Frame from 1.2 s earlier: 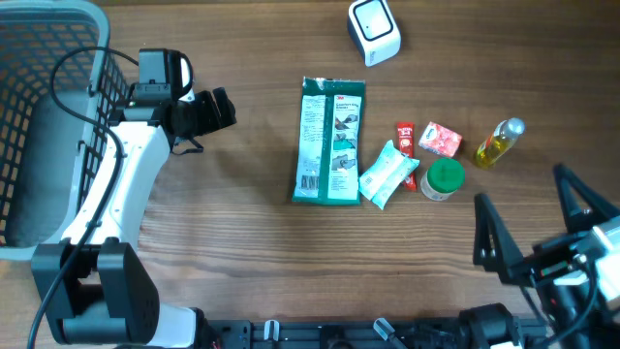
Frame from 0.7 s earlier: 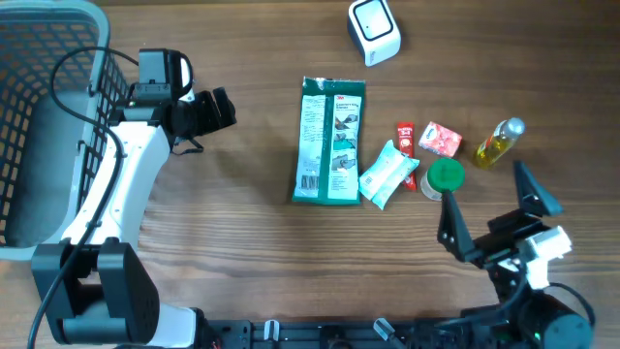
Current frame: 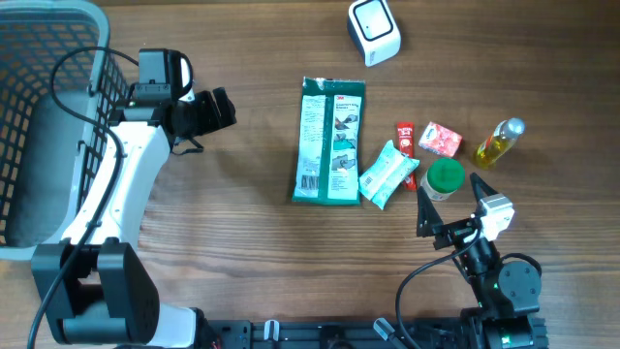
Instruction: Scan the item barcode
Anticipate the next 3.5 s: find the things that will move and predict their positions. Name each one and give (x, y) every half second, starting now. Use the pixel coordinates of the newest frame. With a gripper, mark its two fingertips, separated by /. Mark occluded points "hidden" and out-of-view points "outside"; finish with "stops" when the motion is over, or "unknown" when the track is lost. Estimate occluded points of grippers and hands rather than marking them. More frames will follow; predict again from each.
robot's left gripper: (188, 126)/(231, 110) (188, 126)/(231, 110) (173, 104)/(221, 89) (83, 202)/(152, 204) (115, 218)/(176, 222) (137, 167)/(193, 176) (176, 185)/(222, 184) (175, 185)/(222, 184)

